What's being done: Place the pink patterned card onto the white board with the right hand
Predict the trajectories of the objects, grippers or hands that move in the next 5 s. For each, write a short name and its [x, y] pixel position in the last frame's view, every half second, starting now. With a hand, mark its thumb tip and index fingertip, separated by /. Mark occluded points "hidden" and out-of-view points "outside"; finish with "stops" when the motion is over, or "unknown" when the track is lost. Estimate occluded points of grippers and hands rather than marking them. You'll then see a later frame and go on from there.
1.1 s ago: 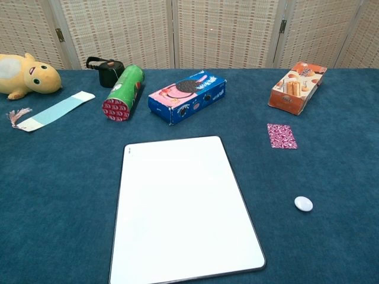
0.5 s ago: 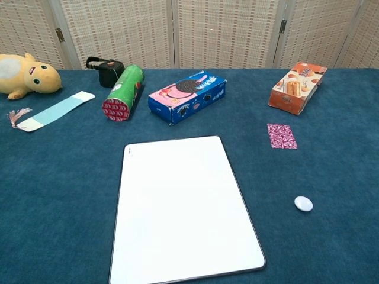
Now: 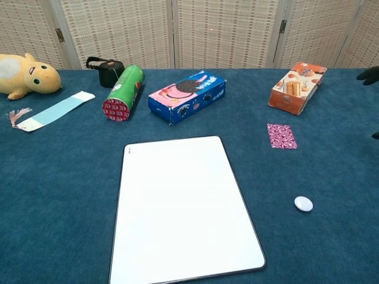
pink patterned card: [282, 136] [282, 136] [282, 136] [282, 136] [282, 136] [282, 137] [279, 138] [277, 132] [238, 139] [187, 165] [189, 181]
robot hand: [374, 136]/[364, 83] [324, 139]/[313, 90] [295, 145]/[286, 105] [286, 147]/[278, 115] [286, 149]/[279, 121] [285, 150]/[279, 124] [282, 150]/[276, 124] [284, 143]/[276, 119] [250, 152]/[236, 123] [200, 180]/[180, 147] [223, 184]/[193, 136]

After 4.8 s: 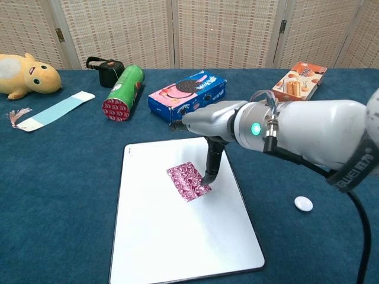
white round magnet: [303, 204] [303, 204] [303, 204] [303, 204] [303, 204] [303, 204] [292, 200] [241, 182] [205, 172] [197, 176] [196, 179]
robot hand: [203, 183]/[172, 128] [254, 187]/[225, 147] [303, 209]/[278, 177] [313, 217]/[292, 188] [312, 215]/[295, 192] [310, 213]/[297, 196] [297, 209]/[286, 193] [245, 190]/[236, 174] [209, 179]/[201, 164] [203, 177]/[187, 150] [249, 153]/[222, 101]

